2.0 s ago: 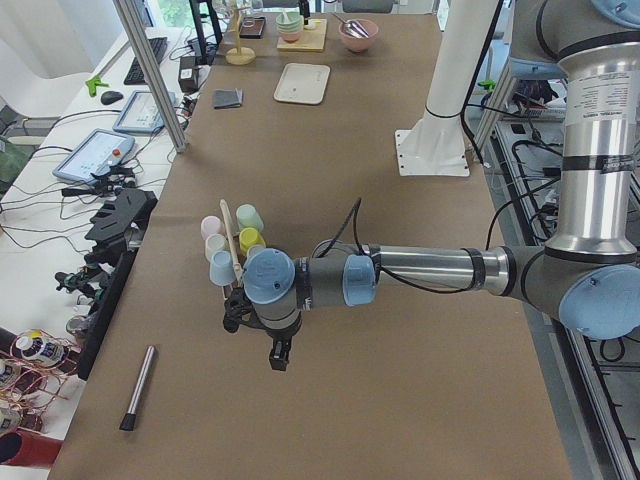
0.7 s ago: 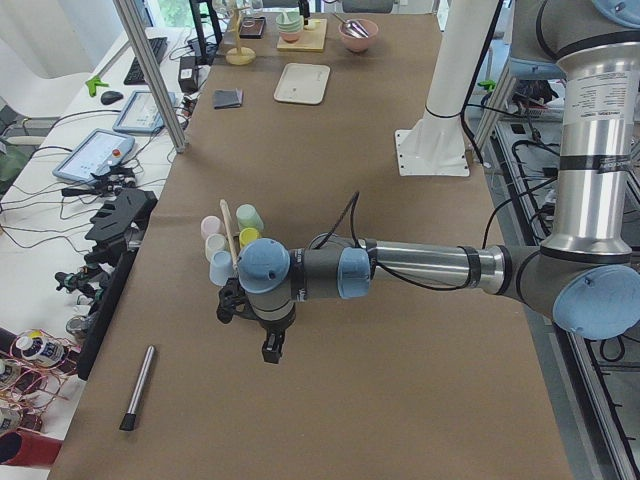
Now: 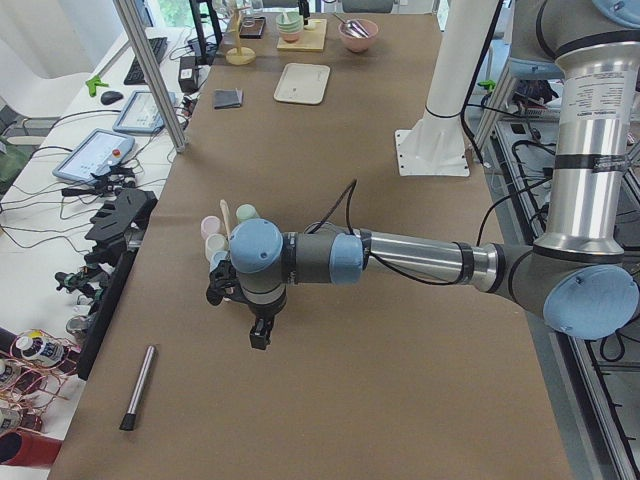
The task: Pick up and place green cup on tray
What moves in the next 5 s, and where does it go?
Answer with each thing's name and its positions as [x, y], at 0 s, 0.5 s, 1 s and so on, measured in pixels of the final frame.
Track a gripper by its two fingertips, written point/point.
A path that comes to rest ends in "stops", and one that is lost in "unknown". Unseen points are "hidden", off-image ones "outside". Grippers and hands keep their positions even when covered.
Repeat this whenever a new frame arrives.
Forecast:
robot's left gripper: [266, 340]/[278, 304] [256, 329]/[270, 294] [250, 309]/[266, 275] [247, 294]/[266, 262] [241, 276]/[265, 250] [237, 251]/[264, 232] [230, 226]/[259, 212] [225, 202]/[255, 194] [227, 189]/[256, 191] [222, 176]/[249, 191] [218, 175]/[243, 196]
robot's right gripper: [307, 25]/[303, 16] [307, 27]/[303, 18] [307, 32]/[304, 22] [309, 35]/[307, 26] [311, 39]/[309, 30] [312, 47]/[312, 38] [311, 51]/[312, 42] [306, 57]/[309, 48] [307, 59]/[310, 50] [309, 63]/[311, 55] [308, 66]/[310, 59]

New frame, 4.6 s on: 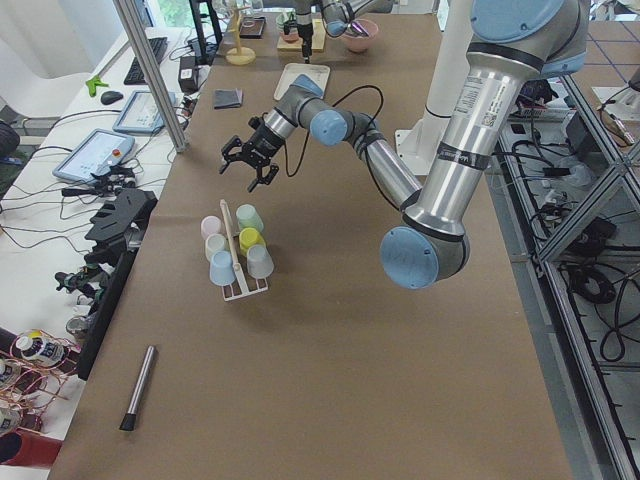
cream tray: [302, 83] [303, 83] [304, 83] [305, 84] [307, 94] [310, 104] [312, 125] [315, 146] [319, 148] [322, 150] [325, 151]
robot's left gripper: [221, 174]/[247, 192] [219, 175]/[243, 197] [238, 184]/[255, 204] [247, 194]/[258, 210] [244, 201]/[255, 217] [241, 207]/[252, 224] [239, 214]/[249, 231] [239, 218]/[248, 235] [237, 218]/[247, 235] stops
robot's right gripper: [309, 64]/[311, 56] [309, 66]/[310, 60] [310, 67]/[311, 64] [311, 67]/[311, 66] [309, 68]/[309, 67] [309, 81]/[309, 81] [314, 105]/[314, 105] [318, 122]/[318, 121] [323, 130]/[323, 129] stops

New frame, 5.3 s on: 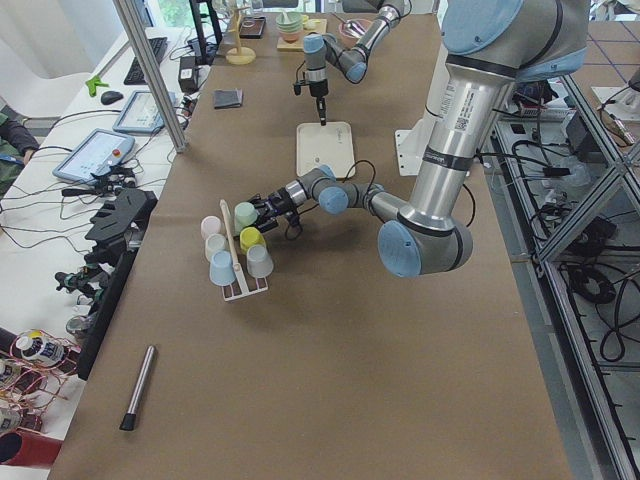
green cup: [245, 215] [244, 208] [244, 202] [243, 194] [244, 177] [245, 161] [250, 154] [256, 149] [265, 144] [283, 141] [300, 135]
robot's left gripper: [236, 219]/[243, 232] [235, 210]/[240, 223] [233, 204]/[238, 216] [234, 197]/[238, 210] [235, 181]/[238, 194] [236, 162]/[239, 177] [243, 144]/[244, 162] [248, 140]/[248, 159] [259, 135]/[264, 154] [275, 129]/[288, 141] [291, 128]/[307, 128]
robot's right gripper: [324, 126]/[324, 125] [323, 125]/[323, 123] [309, 108]/[310, 103] [293, 71]/[294, 65] [300, 30]/[299, 23] [318, 10]/[318, 2] [325, 8]/outside stops

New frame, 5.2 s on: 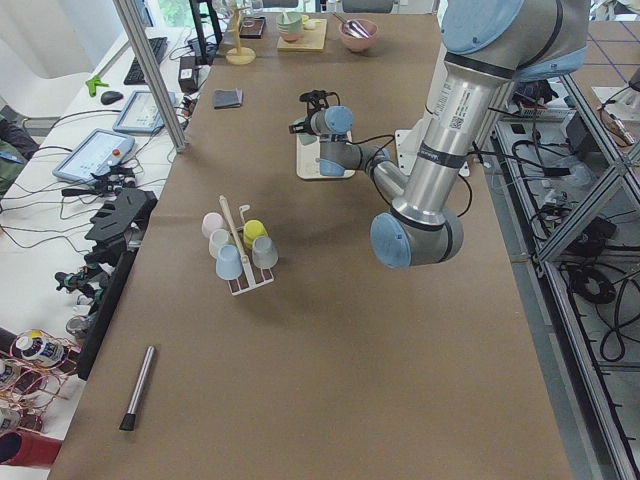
robot's left gripper: [294, 129]/[310, 126] [300, 133]/[315, 128] [307, 130]/[322, 127] [309, 126]/[324, 123] [310, 131]/[325, 129] [316, 134]/[332, 130] [314, 137]/[335, 133] [313, 146]/[335, 142] [316, 139]/[337, 135] [316, 126]/[338, 121] [292, 129]/[313, 123]

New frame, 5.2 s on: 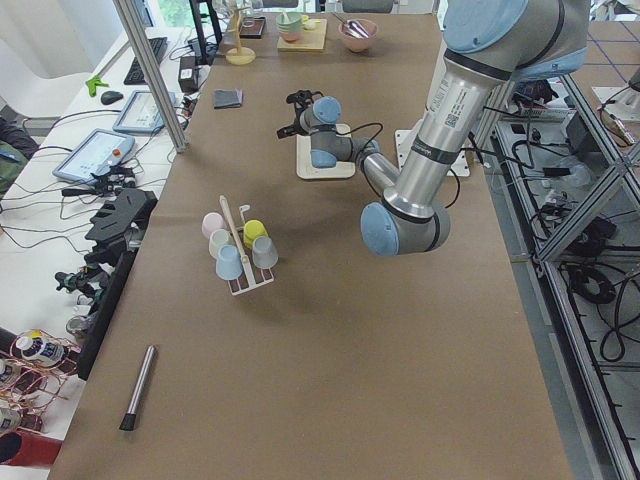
robot's left gripper: [281, 137]/[302, 131] [257, 160]/[277, 153] [223, 172]/[243, 163] [219, 225]/[235, 204] [257, 281]/[264, 251] [292, 335]/[299, 300] [305, 367]/[311, 329] [303, 360]/[307, 322] [299, 355]/[305, 317] [295, 351]/[303, 314] [296, 351]/[304, 313]

